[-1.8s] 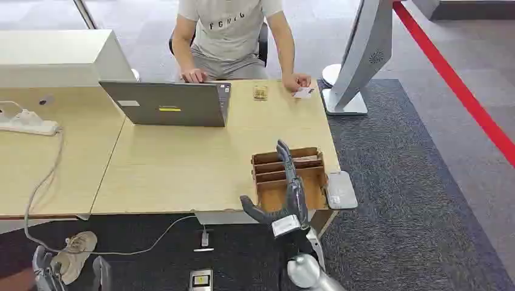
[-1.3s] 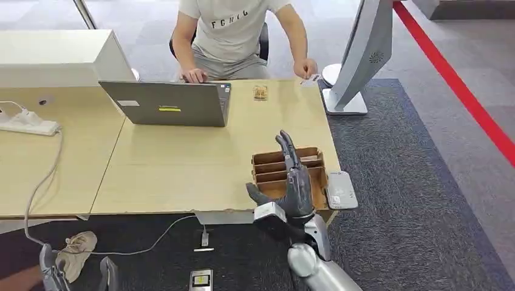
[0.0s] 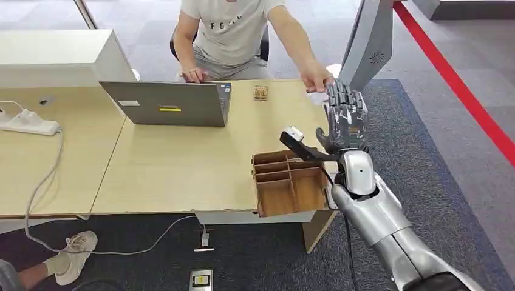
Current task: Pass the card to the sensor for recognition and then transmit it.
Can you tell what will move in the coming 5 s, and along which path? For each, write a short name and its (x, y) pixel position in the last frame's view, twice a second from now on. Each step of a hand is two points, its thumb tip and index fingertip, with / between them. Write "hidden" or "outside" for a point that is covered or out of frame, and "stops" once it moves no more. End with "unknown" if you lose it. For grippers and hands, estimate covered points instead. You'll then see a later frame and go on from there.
white card: (320, 96) (319, 120) (321, 117) (331, 127) (356, 144) (386, 162) (341, 158) (348, 157) (355, 156) (366, 156) (369, 163)
right robot hand: (319, 130)/(328, 85) (312, 126)/(319, 83) (311, 114)/(320, 83) (322, 124)/(329, 106) (350, 137)/(357, 128) (382, 154)/(393, 146) (336, 150)/(344, 141) (343, 150)/(352, 142) (350, 150)/(360, 143) (361, 150)/(372, 144) (364, 158)/(375, 152)
human hand on the right: (308, 91)/(321, 91) (311, 113)/(318, 113) (303, 111)/(311, 113) (293, 104)/(299, 108) (286, 100)/(291, 104) (286, 100)/(291, 104) (271, 3)/(274, 0) outside outside outside outside

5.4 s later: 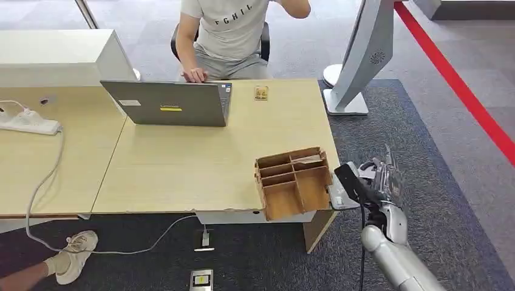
white card: (367, 172) (354, 186) (346, 188) (353, 167) (364, 142) (333, 118) (305, 110) (286, 111) (269, 108) (262, 89) (275, 81)
right robot hand: (361, 167)/(373, 162) (351, 183)/(361, 176) (342, 184)/(352, 177) (350, 163)/(360, 155) (362, 136)/(372, 128) (330, 111)/(340, 103) (300, 102)/(309, 94) (280, 104)/(288, 95) (264, 108)/(269, 94) (269, 121)/(273, 83) (297, 135)/(317, 86)
human hand on the right: outside outside outside outside outside (262, 6)/(268, 2) (261, 29)/(267, 27) (259, 66)/(264, 70) (255, 92)/(261, 101) (255, 77)/(259, 84) (273, 69)/(277, 73)

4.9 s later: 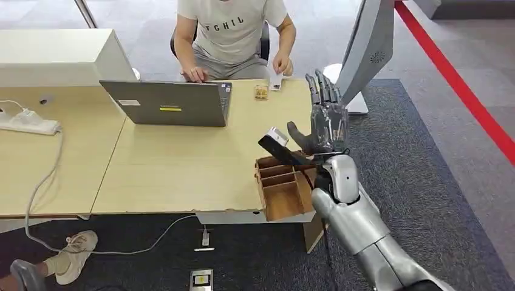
yellow patterned card: (261, 93) (260, 93) (255, 93) (249, 92) stops
right robot hand: (291, 125)/(308, 76) (315, 167)/(341, 119) (297, 176)/(318, 128) (273, 179)/(288, 129) (272, 187)/(285, 141) (296, 186)/(311, 141) (300, 174)/(316, 130) (292, 170)/(306, 128) (295, 172)/(310, 130) (304, 173)/(314, 138) (309, 164)/(312, 153)
left robot hand: (15, 264)/(0, 267) (2, 263)/(0, 269) outside outside outside outside outside outside outside outside outside
human hand on the right: (275, 70)/(279, 73) (261, 70)/(267, 77) (245, 89)/(248, 97) (244, 87)/(248, 94) (267, 90)/(275, 101) (273, 90)/(280, 103) stops

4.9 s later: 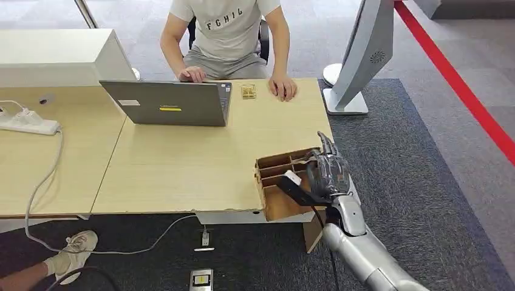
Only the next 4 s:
yellow patterned card: (308, 160) (309, 160) (312, 149) (306, 124) (286, 93) (254, 105) hidden hidden (272, 72)
right robot hand: (310, 164)/(312, 153) (308, 163)/(309, 154) (313, 153)/(311, 147) (311, 131)/(303, 128) (292, 104)/(282, 100) (254, 108)/(247, 104) (242, 108)/(237, 107) (239, 123)/(238, 100) (236, 138)/(239, 94)
human hand on the right: (274, 93)/(282, 100) (274, 93)/(282, 100) (274, 93)/(282, 100) (271, 86)/(279, 92) (263, 68)/(272, 74) (247, 63)/(253, 66) (240, 88)/(246, 95) (255, 79)/(259, 85) (270, 70)/(271, 75)

